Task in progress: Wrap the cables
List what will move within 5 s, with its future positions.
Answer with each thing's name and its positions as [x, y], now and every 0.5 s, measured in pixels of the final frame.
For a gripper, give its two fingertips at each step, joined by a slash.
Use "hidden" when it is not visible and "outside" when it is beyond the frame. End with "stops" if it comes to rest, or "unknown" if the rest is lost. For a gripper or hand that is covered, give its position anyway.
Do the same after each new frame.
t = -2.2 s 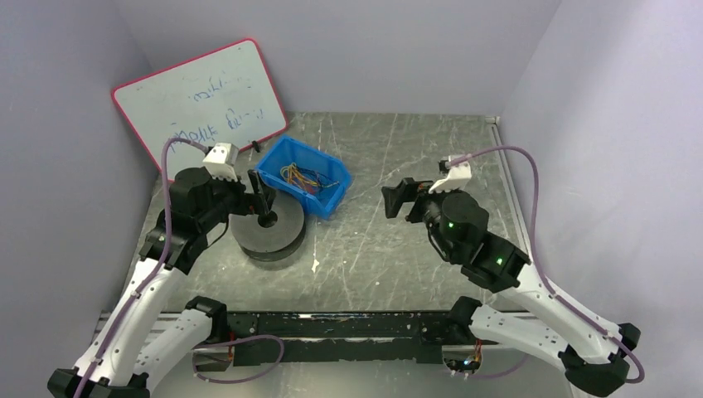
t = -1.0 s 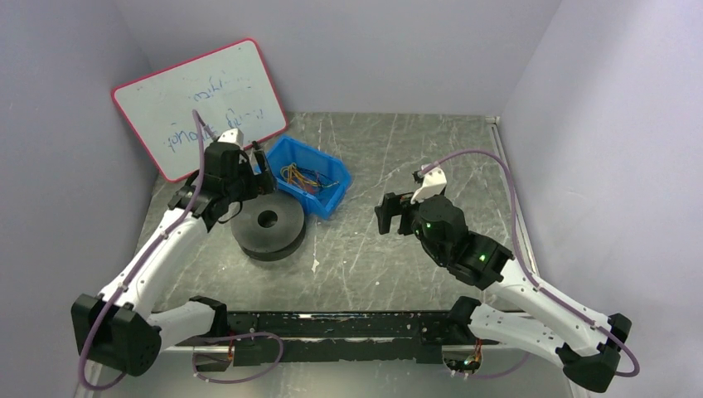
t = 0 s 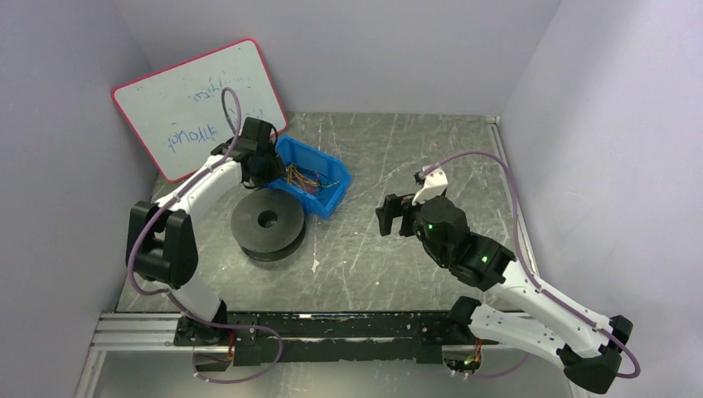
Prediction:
blue plastic bin: [304, 176] [308, 175] [321, 180] [339, 183] [366, 182] [391, 182] [403, 184] stops
thin orange cable: [305, 183] [308, 182] [318, 187] [332, 190] [359, 189] [384, 188] [397, 190] stops
robot's left gripper: [268, 185]/[285, 177] [277, 180]/[285, 176] [287, 175]/[291, 173] [308, 170]/[311, 169] [341, 164]/[344, 164] [373, 159]/[376, 159] [385, 156]/[393, 154] [370, 154]/[386, 152] [333, 157]/[351, 156] [295, 170]/[316, 172] [264, 192]/[289, 194]
robot's right gripper: [378, 209]/[411, 201] [378, 209]/[412, 202] [379, 209]/[412, 202] [380, 208]/[413, 202] [385, 209]/[418, 205] [393, 209]/[426, 206] [398, 209]/[432, 207] [398, 210]/[431, 208] [391, 211]/[425, 209] [388, 210]/[422, 210] [390, 204]/[417, 206]

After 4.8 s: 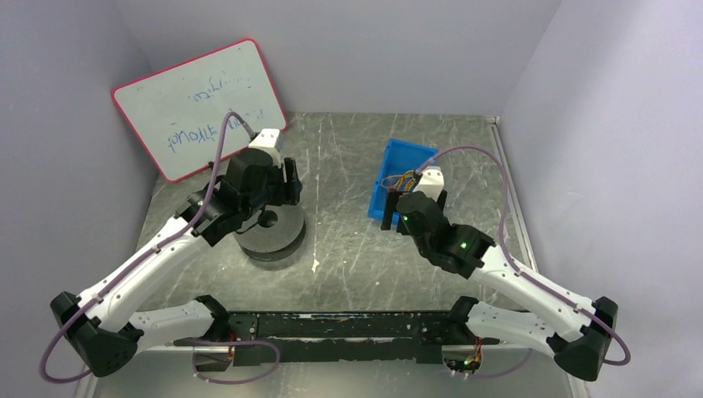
thin orange cable: [397, 190] [397, 190] [397, 190] [397, 190] [397, 190] [397, 185] [401, 178] [418, 161] [436, 158] [395, 155] [371, 206]
robot's left gripper: [277, 182]/[300, 185] [252, 200]/[280, 201] [251, 215]/[278, 214] [251, 215]/[278, 214] [252, 215]/[278, 214] [253, 214]/[279, 214] [255, 214]/[281, 213] [257, 214]/[282, 214] [256, 213]/[282, 213] [261, 209]/[286, 210] [286, 188]/[305, 201]
robot's right gripper: [387, 209]/[418, 209] [387, 201]/[405, 203] [394, 191]/[408, 195] [398, 192]/[407, 195] [401, 188]/[406, 190] [409, 172]/[409, 172] [426, 131]/[426, 131] [443, 101]/[443, 101] [469, 59]/[469, 59] [429, 74]/[429, 74] [380, 131]/[380, 131]

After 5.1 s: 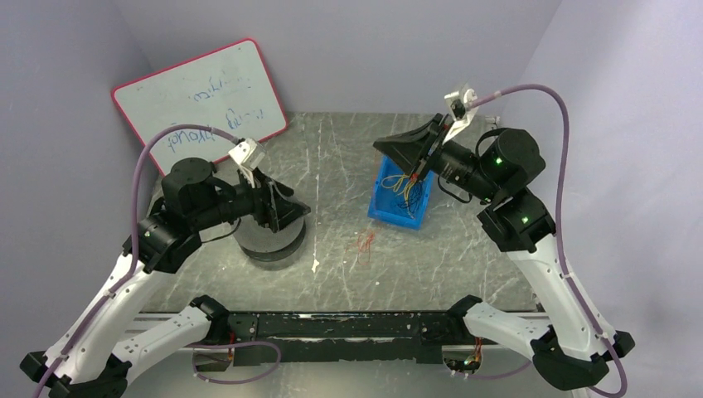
thin orange cable: [368, 220] [345, 247] [343, 251] [343, 253] [340, 243] [330, 223] [322, 212] [316, 201] [306, 208] stops
robot's left gripper: [293, 190]/[309, 206] [322, 191]/[326, 215] [353, 202]/[355, 223] [369, 219]/[369, 220] [367, 207]/[367, 207] [355, 174]/[356, 175] [340, 143]/[340, 143] [326, 129]/[327, 129] [317, 124]/[317, 124] [312, 124]/[313, 125] [309, 125]/[310, 125]
robot's right gripper: [376, 142]/[376, 142] [354, 191]/[354, 191] [349, 190]/[349, 190] [350, 191]/[350, 191] [359, 197]/[363, 179] [375, 213]/[388, 197] [354, 241]/[364, 236] [324, 255]/[336, 252] [307, 244]/[319, 244] [295, 248]/[307, 247] [292, 246]/[306, 245]

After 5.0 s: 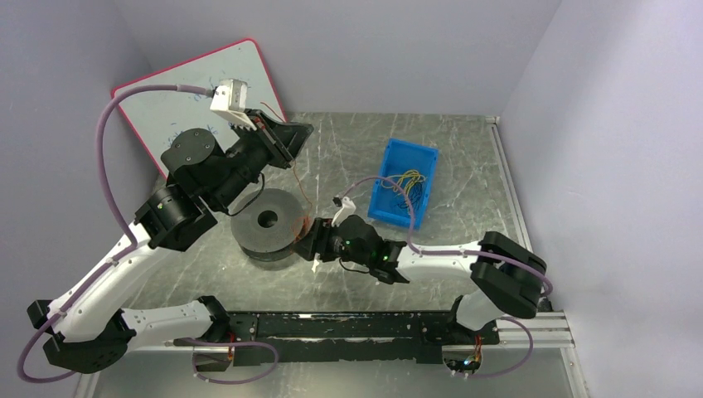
thin orange cable: [302, 206] [300, 203] [283, 191] [265, 179] [260, 180] [313, 195] [300, 195] [324, 202] [309, 200] [310, 204] [314, 205]
robot's left gripper: [310, 125]/[310, 125] [307, 107]/[307, 107] [290, 78]/[291, 78] [261, 53]/[261, 53] [265, 47]/[265, 47] [279, 58]/[280, 58] [319, 80]/[320, 81] [329, 89]/[329, 89] [332, 94]/[333, 94] [325, 85]/[326, 86] [316, 73]/[316, 73]
robot's right gripper: [292, 248]/[307, 246] [293, 258]/[309, 254] [315, 271]/[332, 266] [338, 272]/[355, 269] [349, 267]/[367, 265] [343, 243]/[362, 236] [326, 217]/[347, 204] [304, 204]/[328, 188] [294, 210]/[309, 199] [295, 228]/[298, 225] [309, 249]/[311, 247]

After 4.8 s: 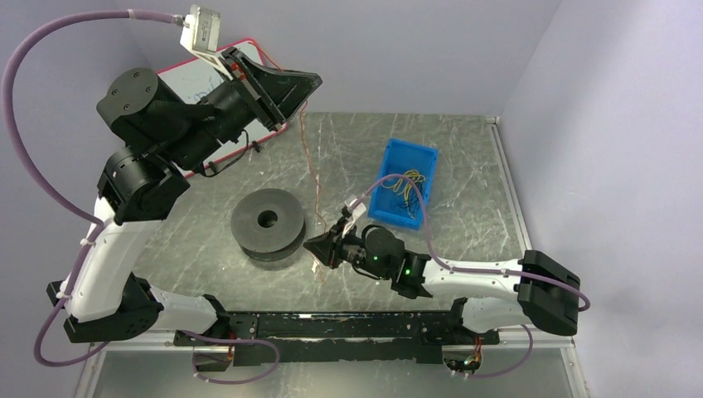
thin orange cable: [316, 207] [309, 201] [308, 200] [317, 213] [324, 225] [322, 229] [323, 232] [333, 234] [338, 239] [339, 246] [339, 248]
robot's left gripper: [319, 77]/[319, 77] [310, 67]/[310, 67] [311, 68]/[311, 68] [339, 119]/[339, 119] [352, 152]/[353, 152] [355, 161]/[356, 161] [356, 166]/[356, 166] [328, 159]/[345, 162] [262, 172]/[289, 168] [225, 196]/[251, 184] [204, 223]/[224, 201]
robot's right gripper: [305, 243]/[307, 241] [322, 259]/[323, 258] [336, 257]/[341, 254] [346, 230]/[356, 222] [334, 207]/[347, 195] [324, 191]/[340, 177] [327, 179]/[327, 179] [343, 177]/[343, 177] [358, 189]/[358, 189] [350, 197]/[350, 197] [349, 200]/[349, 200]

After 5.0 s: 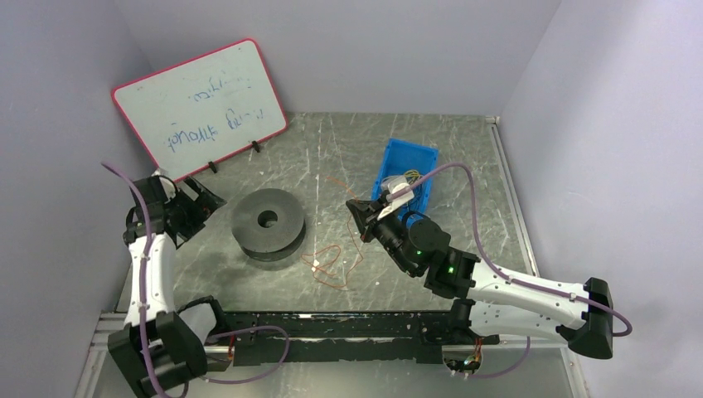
thin orange cable: [339, 248] [339, 248] [339, 248] [339, 248] [339, 248] [342, 247] [351, 249] [360, 251] [365, 253] [369, 256] [371, 257]
dark grey spool: [268, 224] [268, 224] [268, 224] [270, 221] [269, 214] [268, 204] [292, 197] [326, 196] [336, 200] [343, 204] [346, 207]
robot's left gripper: [205, 225]/[225, 203] [232, 237]/[245, 215] [241, 235]/[249, 217] [244, 228]/[248, 220] [245, 208]/[246, 208] [257, 192]/[257, 192] [289, 185]/[289, 184] [334, 184]/[335, 184] [351, 192]/[352, 192] [356, 196]/[358, 196] [356, 196]/[361, 198]
robot's right gripper: [349, 201]/[349, 201] [349, 202]/[349, 202] [347, 202]/[347, 202] [347, 203]/[347, 203] [348, 203]/[348, 203] [364, 203]/[364, 203] [392, 205]/[392, 205] [405, 211]/[405, 211] [412, 214]/[412, 214] stops

